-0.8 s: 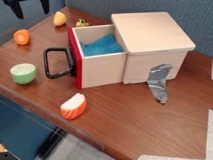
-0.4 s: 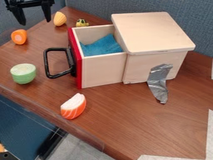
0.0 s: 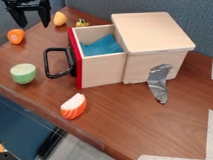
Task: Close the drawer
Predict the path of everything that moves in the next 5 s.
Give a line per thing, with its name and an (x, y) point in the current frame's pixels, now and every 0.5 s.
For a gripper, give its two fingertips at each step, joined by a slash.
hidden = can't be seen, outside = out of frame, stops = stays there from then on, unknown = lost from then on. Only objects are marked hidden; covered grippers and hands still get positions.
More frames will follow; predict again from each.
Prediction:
red-fronted wooden drawer: (95, 56) (95, 56) (95, 56) (95, 56) (95, 56) (95, 56) (98, 56) (104, 55) (110, 54) (123, 53) (131, 52)
green toy cabbage half: (23, 73) (23, 73) (23, 73) (23, 73) (23, 73) (26, 73) (28, 73) stops
black robot gripper: (23, 27)/(46, 27) (12, 31)/(32, 34) (1, 39)/(18, 46) (5, 45)/(22, 54) (10, 52)/(27, 63) (14, 55)/(32, 64) (20, 57)/(38, 65) (27, 59)/(45, 66) (33, 61)/(51, 67) (47, 62)/(65, 68) (53, 59)/(71, 64)

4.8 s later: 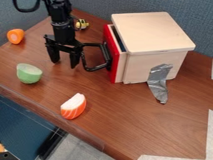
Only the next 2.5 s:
red-fronted wooden drawer: (130, 52) (133, 52) (136, 52) (139, 51) stops
black robot gripper: (55, 62)/(73, 68) (49, 53)/(68, 58) (43, 44)/(63, 47) (34, 33)/(55, 35) (13, 15)/(36, 17) (13, 15)/(36, 17)

